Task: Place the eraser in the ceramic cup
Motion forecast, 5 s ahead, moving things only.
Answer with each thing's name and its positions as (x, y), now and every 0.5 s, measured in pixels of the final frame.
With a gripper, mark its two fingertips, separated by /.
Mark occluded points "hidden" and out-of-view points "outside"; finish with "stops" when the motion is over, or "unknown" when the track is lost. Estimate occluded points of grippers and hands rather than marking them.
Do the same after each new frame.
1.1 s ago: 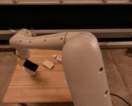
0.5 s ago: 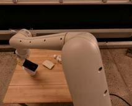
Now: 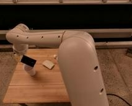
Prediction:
black rectangular eraser: (28, 61) (26, 58) (23, 57) (23, 57) (25, 60) (26, 61) (26, 61) (27, 62) (27, 62) stops
robot's right gripper: (20, 59)/(23, 56) (17, 57)/(19, 53) (12, 57)/(16, 50) (11, 59)/(16, 52) (16, 58)/(17, 57) (17, 58)/(17, 57) (18, 58)/(18, 58) (18, 59)/(19, 58) (19, 59)/(19, 58) (19, 59)/(19, 59) (19, 60)/(20, 59)

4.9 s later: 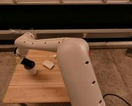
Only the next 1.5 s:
robot's right gripper: (19, 60)/(20, 59) (19, 61)/(21, 58) (18, 63)/(22, 56) (18, 63)/(22, 56)

